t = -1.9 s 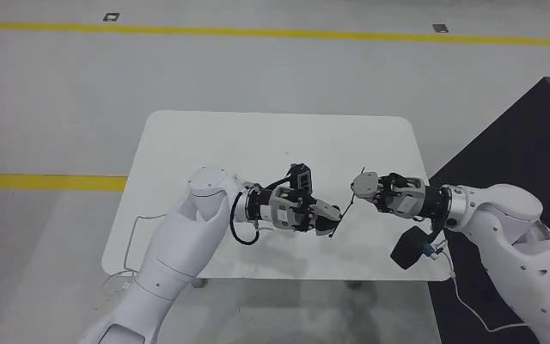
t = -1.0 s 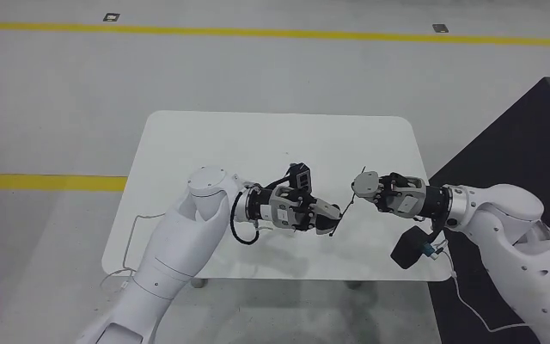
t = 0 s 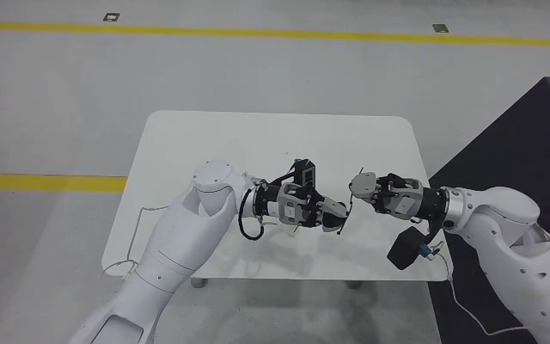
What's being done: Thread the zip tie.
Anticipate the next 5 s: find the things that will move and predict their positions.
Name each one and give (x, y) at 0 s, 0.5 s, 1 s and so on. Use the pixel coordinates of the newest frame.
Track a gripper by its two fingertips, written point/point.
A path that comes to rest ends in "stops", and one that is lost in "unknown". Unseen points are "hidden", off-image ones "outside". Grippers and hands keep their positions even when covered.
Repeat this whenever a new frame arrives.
robot's left gripper: (350, 216)/(351, 215) (347, 216)/(347, 215) (346, 216)/(346, 215) (346, 217)/(346, 216) (348, 212)/(349, 212) (345, 208)/(345, 208) (345, 213)/(345, 213) (347, 210)/(347, 209) (345, 211)/(345, 210) (343, 210)/(343, 210) (342, 208)/(342, 208)
robot's right gripper: (348, 186)/(348, 186) (351, 183)/(351, 182) (352, 180)/(352, 179) (350, 182)/(350, 182) (347, 184)/(348, 183) (348, 183)/(348, 182) (345, 188)/(345, 187) (342, 189)/(343, 189) (339, 194)/(339, 193) (339, 190)/(339, 190) (339, 186)/(339, 186)

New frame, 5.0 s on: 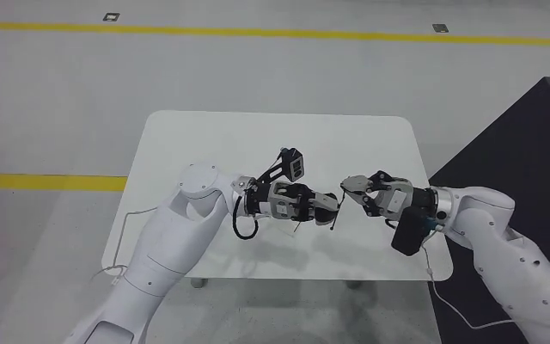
black zip tie: (341, 202) (345, 206) (343, 204) (339, 194) (335, 192) (336, 195) (337, 194) (338, 195) (339, 195) (348, 163) (348, 162)
robot's left gripper: (342, 208)/(342, 208) (344, 214)/(344, 214) (344, 210)/(344, 209) (339, 196)/(339, 196) (335, 195)/(335, 195) (337, 197)/(337, 196) (337, 199)/(337, 198) (340, 205)/(340, 205) (340, 201)/(340, 201) (333, 213)/(325, 176) (329, 217)/(308, 159)
robot's right gripper: (339, 186)/(339, 186) (339, 184)/(339, 183) (339, 186)/(339, 186) (340, 181)/(341, 180) (339, 179)/(340, 178) (332, 184)/(333, 183) (339, 172)/(340, 172) (336, 172)/(337, 171) (335, 172)/(335, 172) (340, 168)/(340, 167) (340, 165)/(340, 164)

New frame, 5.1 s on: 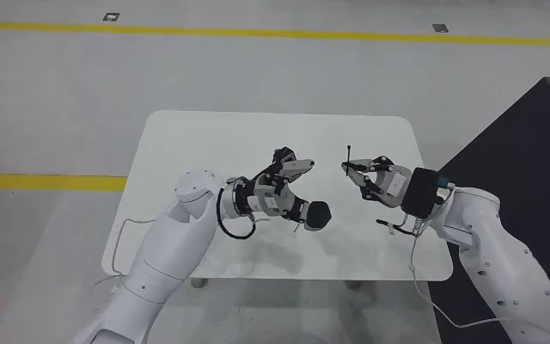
black zip tie: (348, 162) (349, 159) (349, 159) (349, 159) (349, 159) (344, 160) (337, 162) stops
robot's left gripper: (331, 220)/(311, 160) (325, 201)/(314, 177) (283, 140)/(314, 176) (286, 145)/(325, 194) (305, 162)/(342, 210) (298, 158)/(342, 201) (312, 155)/(347, 182) (326, 164)/(345, 180) (333, 169)/(345, 178) (335, 169)/(343, 176) (340, 172)/(341, 172)

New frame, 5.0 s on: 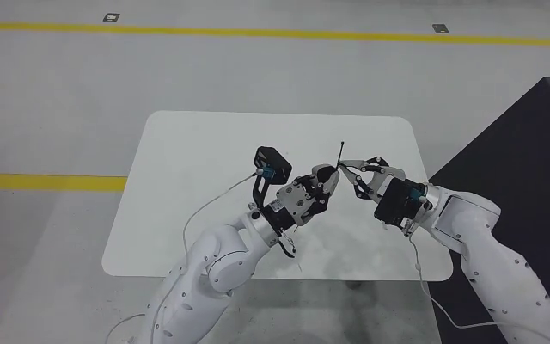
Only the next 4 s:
black zip tie: (339, 161) (338, 172) (339, 170) (339, 168) (345, 164) (353, 161) (357, 162) stops
robot's left gripper: (340, 172)/(341, 172) (338, 181)/(339, 182) (336, 183)/(336, 184) (330, 181)/(330, 181) (328, 178)/(329, 178) (288, 163)/(325, 190) (225, 151)/(264, 161) stops
robot's right gripper: (336, 163)/(336, 162) (336, 163)/(336, 162) (338, 158)/(339, 158) (345, 153)/(346, 153) (346, 153)/(346, 152) (354, 149)/(354, 148) (360, 149)/(360, 149) stops

